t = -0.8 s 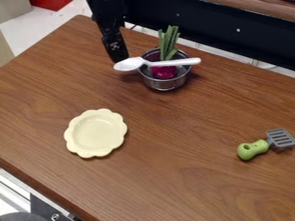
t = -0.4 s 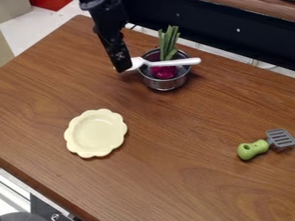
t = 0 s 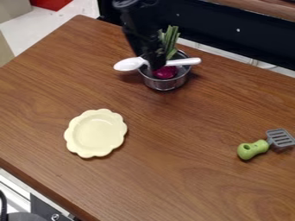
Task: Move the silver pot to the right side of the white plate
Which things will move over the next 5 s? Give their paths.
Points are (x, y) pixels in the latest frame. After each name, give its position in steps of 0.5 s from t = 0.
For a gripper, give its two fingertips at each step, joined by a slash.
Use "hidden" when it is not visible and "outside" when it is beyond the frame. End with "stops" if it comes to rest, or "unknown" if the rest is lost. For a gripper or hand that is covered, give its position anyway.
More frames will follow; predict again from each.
silver pot: (165, 69) (165, 69) (165, 69) (165, 69) (165, 69) (165, 69) (162, 71) (162, 75) (161, 85) (158, 105) (154, 124)
white plastic spoon: (154, 63) (154, 63) (154, 63) (154, 63) (154, 63) (154, 64) (148, 67) (147, 71) (147, 80) (143, 98) (141, 115)
purple toy beet with green stalks: (165, 57) (165, 57) (165, 57) (165, 57) (165, 57) (165, 57) (161, 59) (161, 63) (161, 74) (161, 90) hidden
black robot gripper: (140, 55)/(158, 69) (159, 57)/(184, 68) (169, 69)/(192, 80) (168, 72)/(192, 83) (166, 75)/(190, 85) (172, 79)/(183, 86) (173, 82)/(179, 89) (173, 87)/(177, 94) (171, 98)/(174, 106) (166, 121)/(167, 130) (159, 143)/(160, 153)

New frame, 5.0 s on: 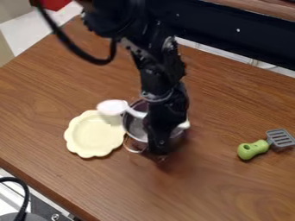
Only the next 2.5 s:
silver pot: (154, 124) (153, 131) (152, 135) stops
white plastic spoon: (141, 115) (139, 120) (138, 125) stops
purple toy beet with green stalks: hidden (162, 118) (161, 121) (160, 122) (158, 122) (157, 122)
black robot gripper: (159, 143)/(160, 153) (154, 149)/(153, 160) (152, 150)/(151, 164) (156, 134)/(158, 148) (159, 117)/(165, 131) (163, 101)/(173, 115)

